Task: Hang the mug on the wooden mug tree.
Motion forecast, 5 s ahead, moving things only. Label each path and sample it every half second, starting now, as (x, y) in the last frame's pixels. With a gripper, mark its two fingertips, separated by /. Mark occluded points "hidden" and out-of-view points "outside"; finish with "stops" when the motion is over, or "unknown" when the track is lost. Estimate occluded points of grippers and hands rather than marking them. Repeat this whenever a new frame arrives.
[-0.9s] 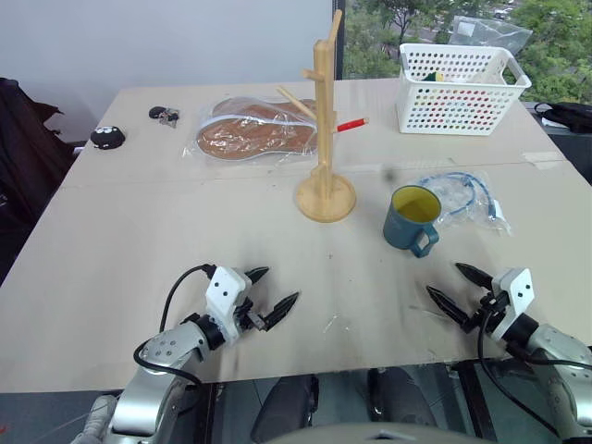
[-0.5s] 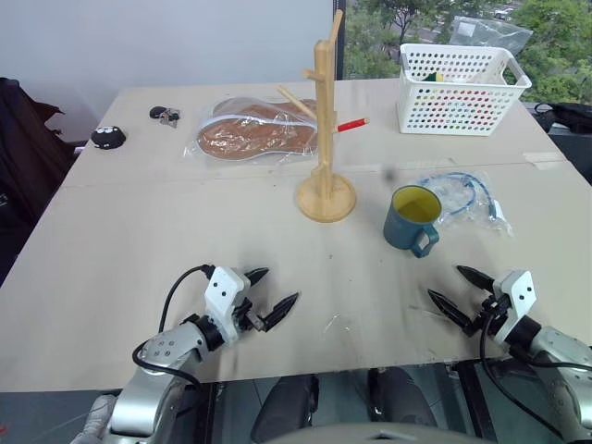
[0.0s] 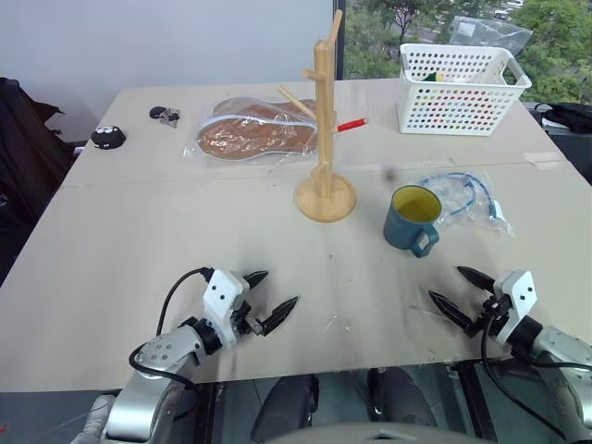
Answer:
blue mug with yellow interior: (413, 219) (413, 219) (413, 219) (413, 219) (413, 219) (413, 219) (415, 219) (416, 218) (419, 212) (431, 179) (425, 156)
clear plastic bag with blue cable: (460, 200) (458, 199) (457, 199) (466, 200) (532, 236) (568, 260) (577, 265) stops
left gripper: (268, 272)/(299, 296) (300, 236)/(330, 268) (332, 201)/(361, 240) (342, 196)/(371, 239) (383, 185)/(403, 238) (382, 203)/(396, 255) (364, 226)/(376, 277) (354, 239)/(365, 287) (351, 229)/(368, 278) (332, 202)/(364, 239) (304, 173)/(350, 202)
right gripper: (428, 290)/(457, 266) (441, 241)/(466, 227) (454, 192)/(475, 188) (470, 197)/(477, 193) (551, 243)/(556, 239) (559, 241)/(564, 239) (472, 243)/(493, 236) (420, 240)/(443, 233) (434, 223)/(443, 218) (447, 161)/(451, 155) (431, 120)/(432, 113)

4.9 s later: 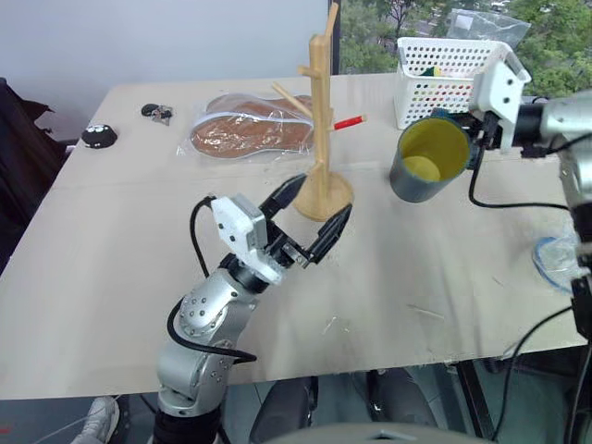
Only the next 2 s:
blue mug with yellow interior: (431, 157) (399, 153) (370, 146) (353, 157) (346, 162)
left gripper: (307, 174)/(352, 203) (292, 172)/(342, 198) (284, 174)/(337, 199) (287, 198)/(332, 223) (287, 221)/(327, 245)
right gripper: (438, 120)/(440, 114) (399, 117)/(400, 110) (375, 110)/(378, 99) (404, 114)/(419, 80) (417, 160)/(438, 128)

